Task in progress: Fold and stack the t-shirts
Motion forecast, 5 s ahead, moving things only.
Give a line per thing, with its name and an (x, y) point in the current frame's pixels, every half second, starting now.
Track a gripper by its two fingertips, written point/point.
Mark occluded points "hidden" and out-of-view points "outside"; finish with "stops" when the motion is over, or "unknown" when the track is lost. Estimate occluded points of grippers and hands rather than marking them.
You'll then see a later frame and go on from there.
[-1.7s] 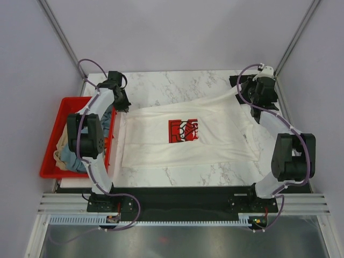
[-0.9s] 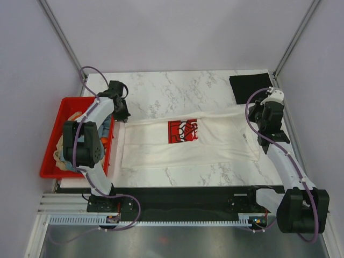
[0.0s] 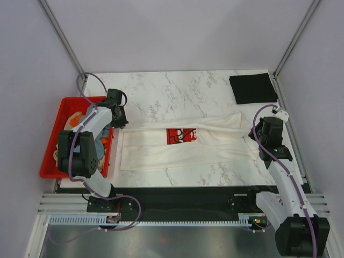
robot's left gripper: (122, 127)/(122, 127) (122, 124)/(122, 124) (122, 132)/(122, 132) (118, 134)/(123, 133) (132, 136)/(137, 135) (136, 132)/(140, 131) (135, 127)/(142, 126) (130, 126)/(137, 122) (132, 135)/(136, 130) (127, 138)/(131, 133) (127, 140)/(130, 136)
robot's right gripper: (253, 128)/(253, 128) (253, 130)/(253, 130) (251, 138)/(251, 138) (249, 141)/(251, 143) (234, 134)/(237, 136) (239, 137)/(242, 139) (249, 137)/(252, 139) (207, 131)/(212, 129) (204, 138)/(209, 135) (208, 142)/(211, 139) (212, 138)/(212, 138)

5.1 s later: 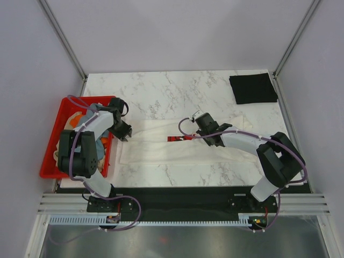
white t-shirt with red print: (188, 141) (188, 141) (188, 141) (188, 141) (188, 141) (188, 140) (188, 137) (188, 134) stops
robot's left gripper: (127, 140)/(129, 136) (126, 137)/(126, 137) (125, 137)/(125, 137) (123, 137)/(123, 137) (130, 125)/(130, 125) (134, 130)/(134, 130) (134, 125)/(134, 125) (135, 123)/(135, 123) (144, 116)/(146, 115) (151, 125)/(154, 124) (151, 127)/(154, 126)
robot's right gripper: (212, 138)/(212, 138) (213, 136)/(213, 136) (217, 140)/(217, 140) (215, 144)/(215, 144) (218, 131)/(224, 129) (238, 131)/(244, 132) (243, 127)/(243, 127) (243, 125)/(246, 125) (229, 123)/(234, 123) (221, 130)/(225, 129) (222, 128)/(222, 128)

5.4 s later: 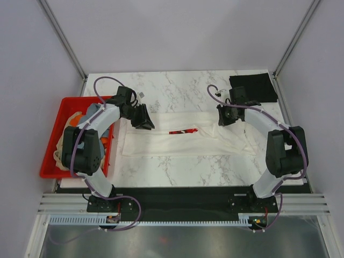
robot's left gripper: (151, 128)/(154, 127) (151, 128)/(154, 127) (151, 128)/(154, 127) (151, 129)/(154, 128) (152, 130)/(155, 129) (151, 131)/(154, 130) (150, 132)/(154, 130) (150, 132)/(154, 131) (150, 132)/(154, 131) (164, 129)/(168, 128) (162, 136)/(165, 134)
robot's right gripper: (220, 124)/(220, 124) (215, 126)/(215, 126) (214, 126)/(214, 126) (213, 125)/(213, 125) (213, 124)/(214, 123) (215, 114)/(220, 113) (219, 127)/(219, 127) (210, 132)/(210, 132) (202, 134)/(202, 134) (213, 128)/(213, 128) (217, 136)/(217, 136)

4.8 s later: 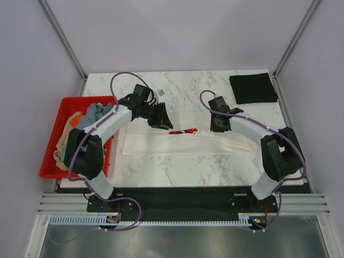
white t-shirt with red print: (188, 134) (188, 134) (188, 134) (188, 134) (188, 134) (187, 134) (186, 130) (179, 123) (172, 121) (173, 122) (176, 128)
robot's left gripper: (169, 128)/(172, 127) (148, 146)/(152, 145) (139, 150)/(142, 148) (136, 146)/(140, 143) (141, 135)/(146, 133) (139, 137)/(144, 135) (137, 134)/(142, 132) (138, 133)/(143, 131) (146, 140)/(151, 138) (154, 147)/(159, 146) (165, 166)/(170, 165)
robot's right gripper: (215, 130)/(215, 130) (221, 130)/(221, 130) (236, 143)/(236, 143) (235, 133)/(239, 135) (229, 123)/(234, 129) (227, 124)/(232, 130) (224, 113)/(229, 117) (209, 98)/(215, 102) (193, 89)/(199, 91) (206, 86)/(214, 89) (227, 95)/(233, 99)

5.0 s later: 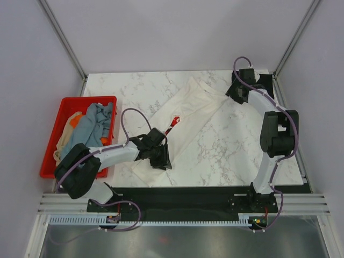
white t-shirt with red print: (176, 128) (176, 128) (176, 128) (176, 126) (175, 126) (175, 126) (175, 126) (175, 126) (177, 127) (183, 131) (188, 134)
robot's left gripper: (166, 168)/(171, 167) (169, 163)/(174, 162) (170, 154)/(176, 152) (167, 151)/(173, 150) (158, 140)/(163, 138) (140, 119)/(145, 116) (134, 121)/(139, 118) (135, 125)/(140, 122) (136, 125)/(140, 123) (142, 139)/(147, 137) (152, 156)/(158, 154)
robot's right gripper: (227, 95)/(234, 99) (225, 102)/(230, 105) (225, 97)/(229, 99) (226, 96)/(226, 96) (225, 89)/(228, 91) (197, 113)/(202, 116) (168, 170)/(174, 172) (163, 179)/(169, 181) (169, 181)/(169, 181) (196, 187)/(196, 187) (202, 164)/(208, 165)

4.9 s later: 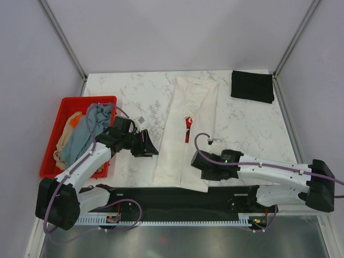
robot's left gripper: (152, 154)/(158, 153) (151, 159)/(157, 157) (150, 161)/(155, 159) (151, 161)/(157, 159) (154, 164)/(155, 163) (155, 165)/(155, 165) (156, 166)/(156, 166) (156, 167)/(156, 167) (155, 167)/(155, 167) (154, 165)/(158, 163) (155, 169)/(160, 167)
robot's right gripper: (204, 175)/(209, 176) (192, 92)/(197, 93) (191, 86)/(197, 86) (185, 83)/(191, 82) (188, 83)/(188, 83) (191, 83)/(191, 83) (194, 82)/(194, 82) (197, 84)/(197, 84) (195, 82)/(197, 82) (197, 74)/(202, 75) (200, 111)/(207, 113)

